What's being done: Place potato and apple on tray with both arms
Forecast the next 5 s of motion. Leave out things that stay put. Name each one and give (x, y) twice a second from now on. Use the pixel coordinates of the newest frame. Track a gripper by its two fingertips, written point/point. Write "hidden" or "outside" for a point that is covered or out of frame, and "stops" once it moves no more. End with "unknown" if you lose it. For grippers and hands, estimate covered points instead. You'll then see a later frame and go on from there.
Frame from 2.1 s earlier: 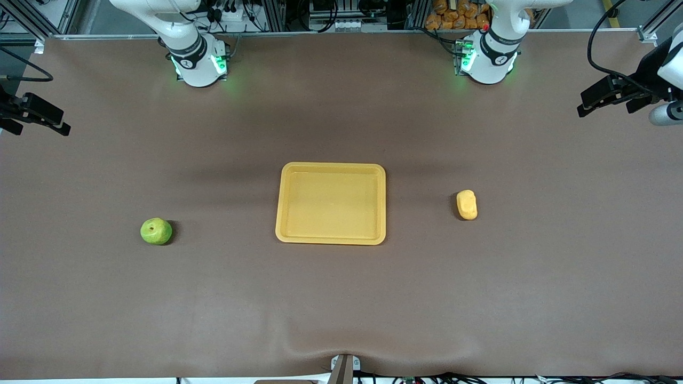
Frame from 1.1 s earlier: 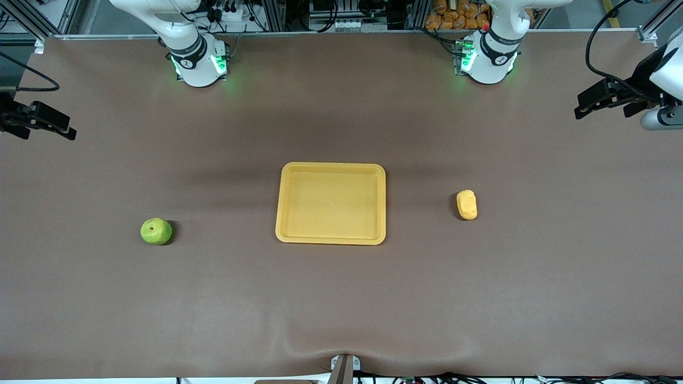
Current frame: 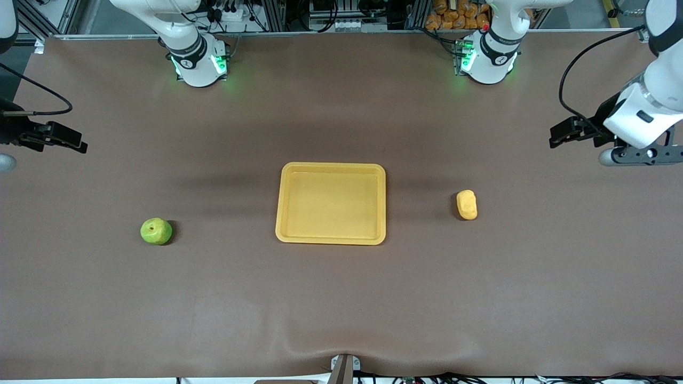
green apple: (156, 231) (156, 231) (156, 231) (156, 231) (156, 231) (156, 231) (156, 231) (157, 231) (162, 230) (175, 227) (188, 223)
robot's left gripper: (557, 148)/(599, 146) (540, 165)/(579, 164) (517, 177)/(553, 172) (504, 193)/(537, 189) (496, 200)/(528, 196) (487, 203)/(518, 199) (480, 208)/(511, 205) (476, 212)/(505, 209) (469, 215)/(497, 213) (463, 214)/(489, 211) (458, 211)/(481, 206)
robot's right gripper: (44, 148)/(84, 149) (61, 156)/(101, 156) (86, 170)/(121, 169) (88, 175)/(122, 174) (122, 206)/(152, 206) (131, 223)/(159, 216) (139, 237)/(166, 226) (142, 237)/(169, 226) (144, 236)/(170, 226) (148, 236)/(171, 226) (173, 229)/(195, 217)

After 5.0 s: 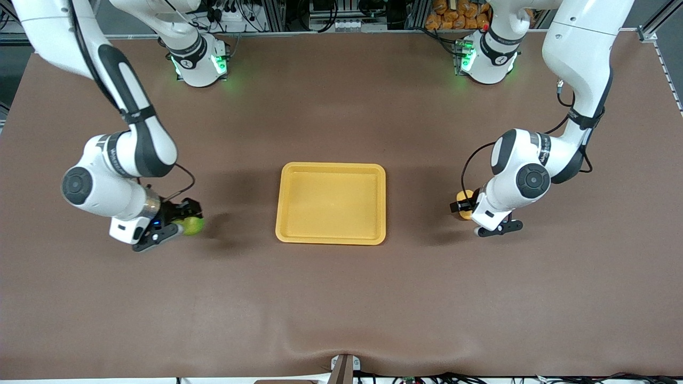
green apple: (189, 223) (236, 209) (270, 198) (287, 191) (296, 188) (298, 189) stops
yellow potato: (466, 205) (466, 205) (466, 205) (464, 205) (460, 205) (455, 205) (450, 205) (423, 205) hidden hidden hidden
robot's left gripper: (458, 211)/(481, 206) (458, 209)/(481, 204) (458, 208)/(480, 204) (459, 208)/(477, 204) (460, 208)/(475, 205) (458, 208)/(472, 206) (448, 207)/(463, 205) (418, 205)/(434, 206) (400, 209)/(416, 212) (381, 213)/(397, 215) (365, 208)/(380, 209)
robot's right gripper: (176, 228)/(198, 216) (230, 210)/(255, 205) (259, 193)/(284, 197) (276, 180)/(294, 196) (296, 177)/(310, 196) (295, 180)/(308, 199) (292, 182)/(306, 200) (293, 183)/(309, 204) (287, 176)/(305, 199) (239, 187)/(264, 207) (182, 187)/(213, 198)

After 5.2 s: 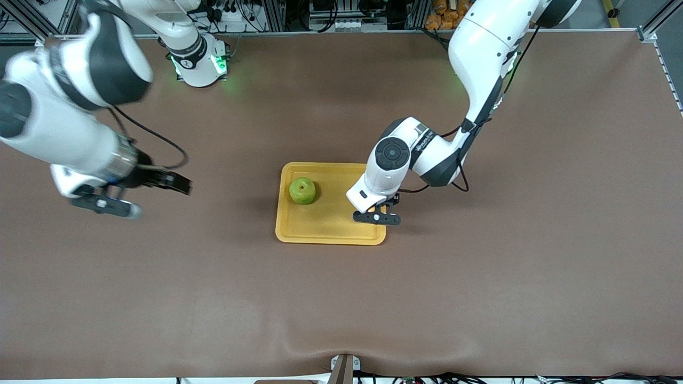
robot's left gripper: (363, 206)/(378, 208) (360, 204)/(381, 206) (357, 208)/(385, 210) (390, 215)/(423, 216) (469, 220)/(507, 220) (534, 198)/(577, 198) (570, 160)/(617, 161) (581, 125)/(630, 124) (577, 116)/(625, 116) (578, 111)/(627, 110) (579, 110)/(628, 109)
robot's right gripper: (153, 183)/(187, 190) (75, 161)/(116, 160) (28, 128)/(71, 127) (14, 117)/(57, 117) (14, 120)/(56, 122) outside/(42, 120) outside/(18, 119) outside/(41, 111) (6, 103)/(49, 106) (23, 122)/(64, 125) (25, 123)/(66, 126)

